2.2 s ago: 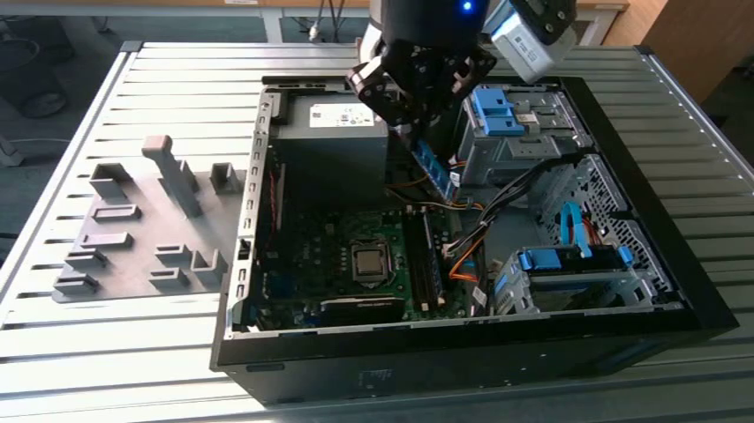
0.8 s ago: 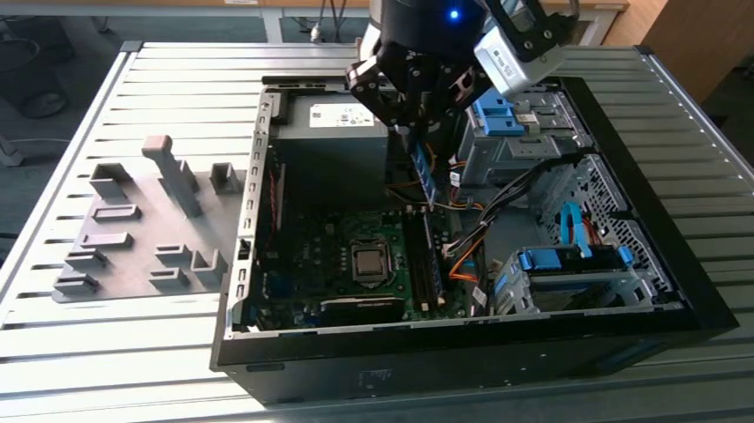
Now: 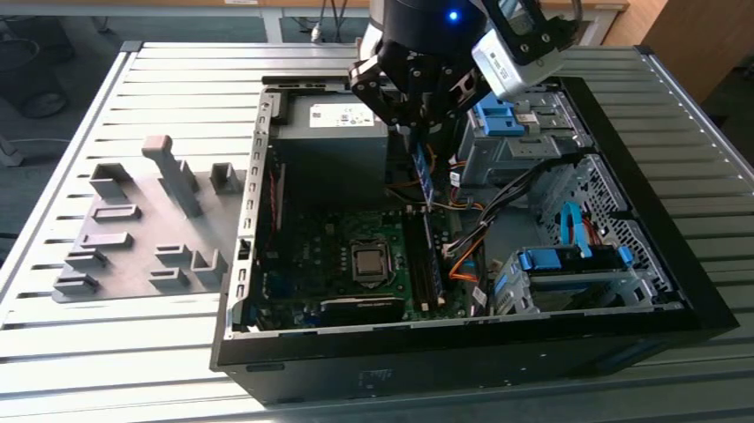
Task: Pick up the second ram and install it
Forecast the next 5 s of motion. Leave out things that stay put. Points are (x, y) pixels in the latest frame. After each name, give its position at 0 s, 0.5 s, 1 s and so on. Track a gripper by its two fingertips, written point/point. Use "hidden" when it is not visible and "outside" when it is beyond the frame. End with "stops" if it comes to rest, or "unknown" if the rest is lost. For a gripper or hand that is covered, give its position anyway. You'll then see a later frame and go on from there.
blue RAM stick: (417, 152) (417, 152) (417, 152) (419, 153) (423, 158) (428, 166) (427, 169) (426, 172) (426, 176) (426, 181) (426, 186)
gripper: (415, 152)/(411, 152) (415, 151)/(411, 152) (416, 151)/(411, 152) (417, 152)/(413, 152) (420, 154)/(416, 154) (426, 160)/(422, 160) (425, 163)/(422, 163) (426, 164)/(422, 164) (426, 165)/(422, 165) (425, 169)/(422, 169) (425, 173)/(421, 174)

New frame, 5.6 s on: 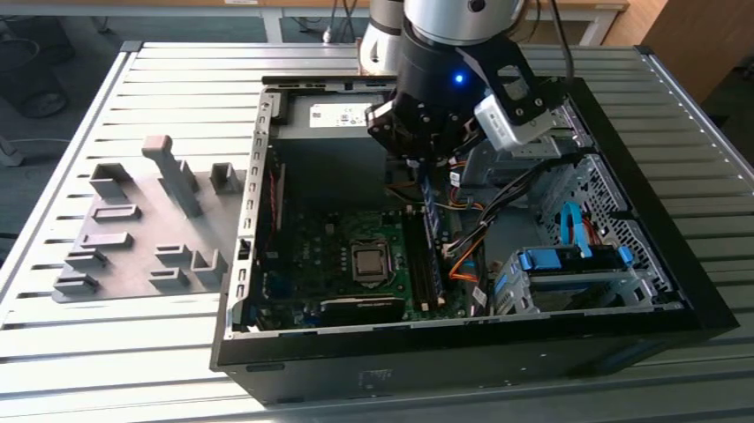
blue RAM stick: (425, 192) (425, 198) (424, 204) (426, 210) (427, 216) (427, 221) (427, 226) (426, 229) (426, 233) (425, 237) (424, 240)
gripper: (423, 180)/(420, 180) (423, 185)/(419, 185) (422, 189)/(419, 189) (424, 194)/(420, 194) (424, 200)/(421, 200) (424, 205)/(420, 205) (424, 209)/(420, 209) (423, 214)/(419, 214) (422, 217)/(419, 217) (422, 219)/(418, 219) (421, 224)/(418, 224)

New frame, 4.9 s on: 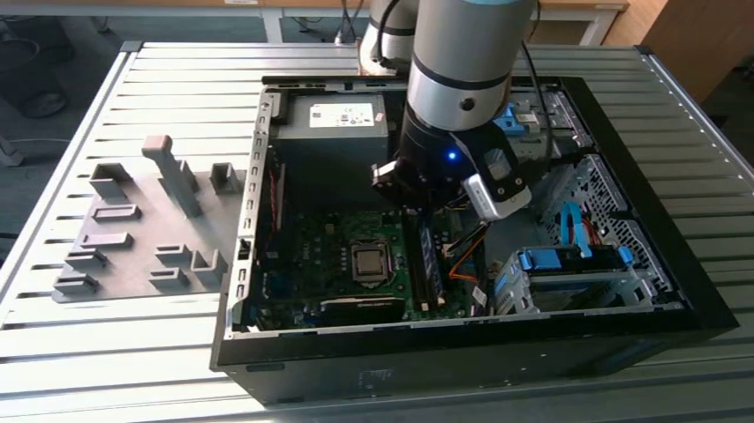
blue RAM stick: (424, 240) (424, 242) (424, 245) (424, 247) (423, 250) (422, 252) (422, 254) stops
gripper: (421, 223)/(418, 223) (420, 227)/(417, 227) (420, 228)/(416, 228) (420, 231)/(417, 231) (419, 235)/(416, 235) (419, 237)/(416, 237) (419, 239)/(415, 239) stops

